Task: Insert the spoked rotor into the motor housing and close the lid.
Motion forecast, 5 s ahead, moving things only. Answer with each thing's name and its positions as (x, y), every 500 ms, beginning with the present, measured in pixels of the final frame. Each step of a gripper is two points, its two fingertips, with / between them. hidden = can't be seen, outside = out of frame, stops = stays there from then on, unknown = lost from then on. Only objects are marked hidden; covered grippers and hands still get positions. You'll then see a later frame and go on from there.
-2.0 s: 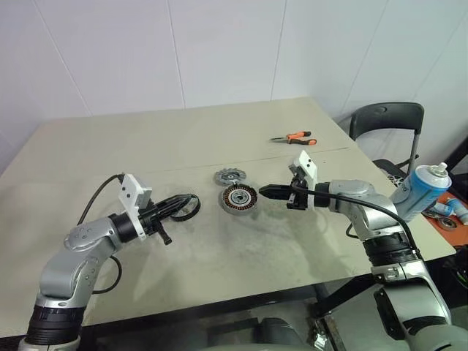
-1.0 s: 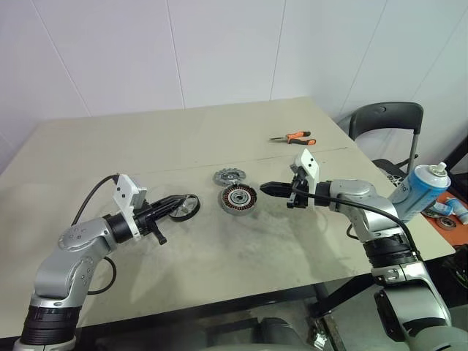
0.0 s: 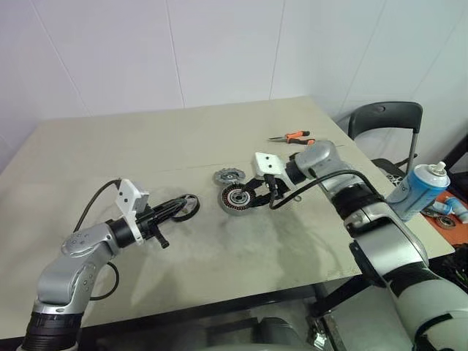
motor housing with copper coils: (238, 200) (238, 200) (238, 200) (238, 200) (243, 207) (248, 216) (246, 222) stops
grey round motor lid: (230, 177) (230, 177) (230, 177) (230, 177) (236, 183) (244, 191) (241, 194) stops
left gripper: (186, 199)/(187, 202) (188, 201)/(190, 204) (188, 203)/(190, 206) (189, 205)/(190, 208) (191, 206)/(192, 209) (192, 207)/(194, 210) (195, 204)/(196, 207) (196, 203)/(197, 206) (196, 203)/(198, 206) (195, 199)/(196, 202) (192, 203)/(193, 206)
right gripper: (241, 191)/(248, 206) (240, 195)/(247, 209) (243, 197)/(247, 210) (246, 199)/(247, 211) (254, 206)/(256, 218) (260, 216)/(263, 227) (260, 221)/(261, 234) (253, 224)/(256, 234) (253, 187)/(256, 197) (293, 172)/(288, 178) (292, 186)/(285, 189)

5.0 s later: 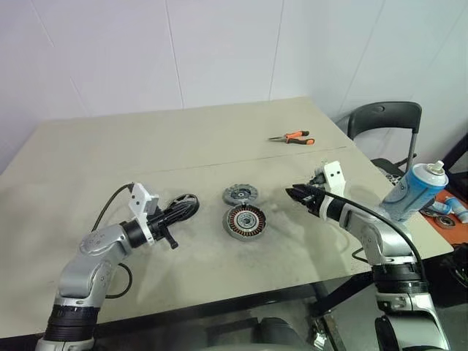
small metal ring: hidden hidden hidden hidden hidden hidden (298, 198) (298, 198) (295, 198) (290, 199) (273, 192)
left gripper: (192, 203)/(193, 206) (189, 213)/(190, 216) (190, 211)/(192, 214) (194, 207)/(196, 210) (200, 202)/(201, 205) (205, 199)/(206, 202) stops
right gripper: (292, 186)/(285, 189) (294, 184)/(287, 189) (293, 187)/(287, 192) (293, 189)/(286, 193) (293, 188)/(285, 192) (297, 185)/(285, 191) (298, 190)/(285, 195) (298, 191)/(285, 197) (295, 193)/(285, 198) (291, 195)/(286, 199) (275, 189)/(270, 193)

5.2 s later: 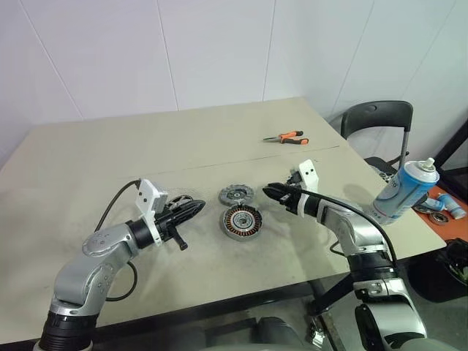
small metal ring: (265, 189) (246, 207) (242, 216) stops
right gripper: (267, 185)/(263, 189) (248, 203)/(244, 208) (244, 212)/(240, 218) (242, 215)/(239, 221) (241, 216)/(238, 222) (243, 214)/(239, 223) (245, 210)/(240, 223) (242, 207)/(240, 214) (237, 209)/(237, 211) (238, 216)/(238, 218) (235, 212)/(235, 214)

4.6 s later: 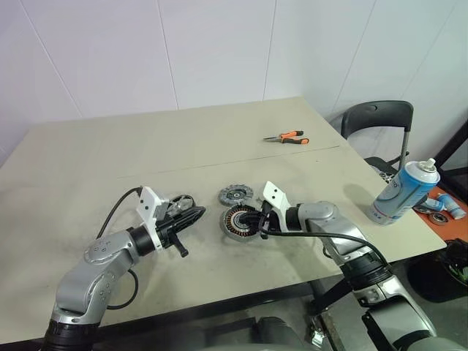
left gripper: (205, 207)/(205, 210) (204, 207)/(205, 210) (204, 208)/(204, 211) (204, 208)/(204, 211) (204, 208)/(204, 211) (203, 207)/(203, 210) (185, 215)/(187, 217) (168, 222)/(170, 224) (162, 225)/(163, 227) (170, 221)/(171, 224) (178, 214)/(179, 218)
right gripper: (239, 217)/(239, 220) (234, 210)/(234, 213) (234, 213)/(234, 215) (234, 212)/(234, 214) (234, 211)/(234, 213) (233, 210)/(233, 212) (231, 207)/(231, 210) stops

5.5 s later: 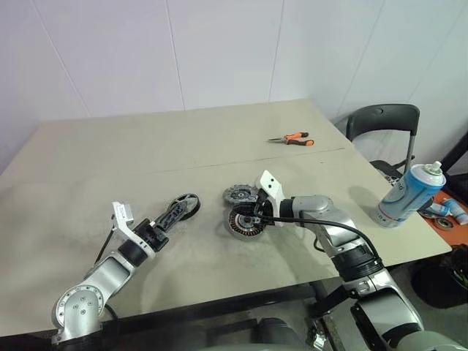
right gripper: (233, 208)/(233, 211) (233, 210)/(233, 212) (233, 212)/(233, 214) (233, 212)/(233, 215) (234, 213)/(234, 215) (234, 214)/(234, 216) (235, 215)/(235, 218) stops

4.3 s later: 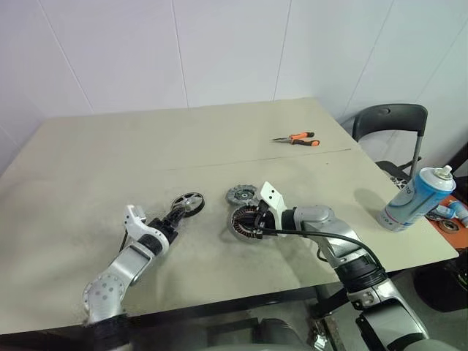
spoked rotor: (188, 205) (189, 204) (189, 204) (190, 204) (191, 203) (201, 201) (227, 200) (246, 204) (249, 209) (251, 215) (249, 220)
left gripper: (183, 207)/(184, 212) (184, 204)/(185, 210) (186, 202)/(186, 208) (188, 201)/(188, 206) (189, 200)/(189, 205) (196, 199)/(197, 204) (221, 198)/(221, 202) (241, 201)/(241, 205) (243, 206)/(243, 210) (246, 210)/(246, 215) (244, 217)/(244, 221)
right gripper: (235, 219)/(235, 221) (235, 219)/(235, 221) (235, 219)/(235, 221) (235, 219)/(235, 222) (235, 220)/(235, 222) (246, 201)/(246, 203) (264, 189)/(264, 191) (265, 201)/(265, 203) (266, 203)/(266, 205) stops

